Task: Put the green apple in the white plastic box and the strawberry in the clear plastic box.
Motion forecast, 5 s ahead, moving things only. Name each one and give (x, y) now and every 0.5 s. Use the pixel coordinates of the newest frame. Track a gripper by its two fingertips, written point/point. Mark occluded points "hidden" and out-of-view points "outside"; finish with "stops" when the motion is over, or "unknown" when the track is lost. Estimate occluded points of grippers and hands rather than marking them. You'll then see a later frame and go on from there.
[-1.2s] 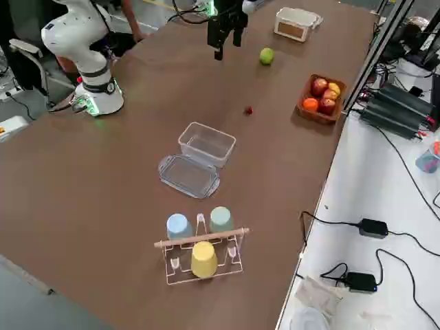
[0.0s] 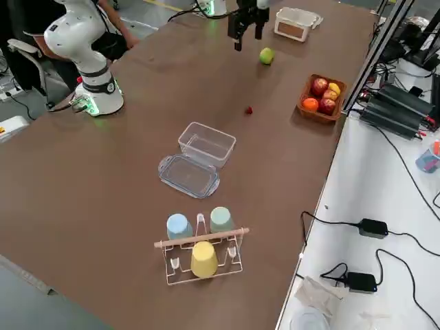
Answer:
green apple: (267, 56) (267, 56) (267, 56) (268, 55) (272, 49) (276, 43) (283, 35) (294, 22) (305, 10) (299, 18) hidden
small red strawberry: (249, 110) (249, 110) (249, 110) (249, 110) (249, 110) (249, 110) (249, 110) (248, 110) (248, 111) (241, 107) (228, 116)
robot's left gripper: outside (287, 18)/(290, 10) (278, 41)/(280, 33) (270, 50)/(273, 43) (263, 57)/(268, 50) (265, 58)/(269, 52) (286, 28)/(287, 21) (303, 17)/(300, 9) (303, 13)/(302, 5) (298, 16)/(297, 8) (301, 12)/(301, 3)
robot's right gripper: (239, 51)/(258, 40) (246, 86)/(264, 78) (246, 101)/(262, 93) (237, 103)/(250, 94) (233, 106)/(246, 98) (238, 108)/(250, 100) (239, 112)/(250, 104) (245, 113)/(251, 110) (245, 113)/(250, 110) (239, 110)/(244, 108) (222, 112)/(226, 109)

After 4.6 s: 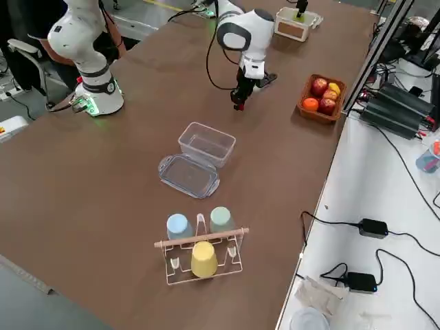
small red strawberry: (240, 107) (224, 119) (209, 131) (208, 136) (208, 141) stops
robot's left gripper: (298, 16)/(297, 7) (305, 7)/outside outside outside stops
robot's right gripper: (236, 109)/(241, 106) (219, 115)/(222, 111) (206, 134)/(209, 130) (208, 140)/(211, 135) (207, 144)/(210, 139) (206, 146)/(212, 137) (203, 145)/(210, 135) (211, 128)/(222, 114) (223, 112)/(234, 97) (226, 80)/(239, 68) (225, 58)/(240, 47)

